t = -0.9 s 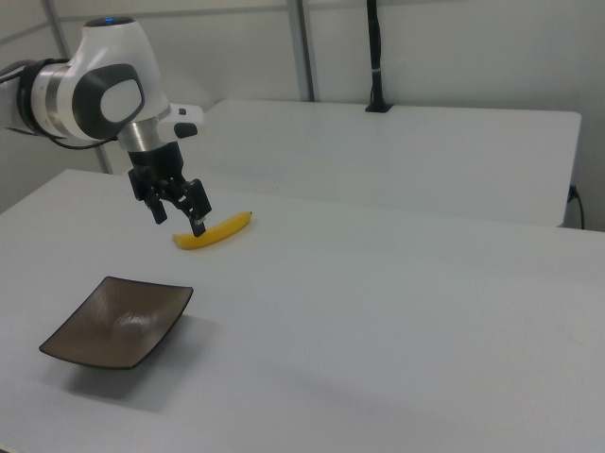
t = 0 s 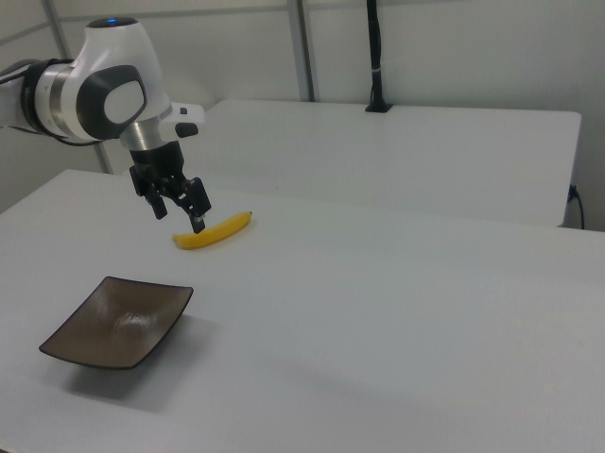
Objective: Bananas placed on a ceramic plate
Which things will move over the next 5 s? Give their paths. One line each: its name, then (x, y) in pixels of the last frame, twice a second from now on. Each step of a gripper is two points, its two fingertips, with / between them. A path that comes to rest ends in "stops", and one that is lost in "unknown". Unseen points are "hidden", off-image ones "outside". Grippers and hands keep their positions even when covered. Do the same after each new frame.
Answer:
yellow banana: (214, 233) (214, 233) (214, 233) (214, 233) (214, 233) (216, 227) (219, 218) (198, 213) (172, 221) (139, 252) (129, 288)
gripper: (199, 230)/(165, 217) (209, 217)/(184, 197) (216, 215)/(196, 191) (213, 234)/(198, 210) (218, 245)/(206, 221) (219, 242)/(214, 234) (225, 228)/(219, 220) (218, 218)/(211, 212) (191, 220)/(180, 216) (163, 254)/(151, 251) (164, 271)/(133, 264)

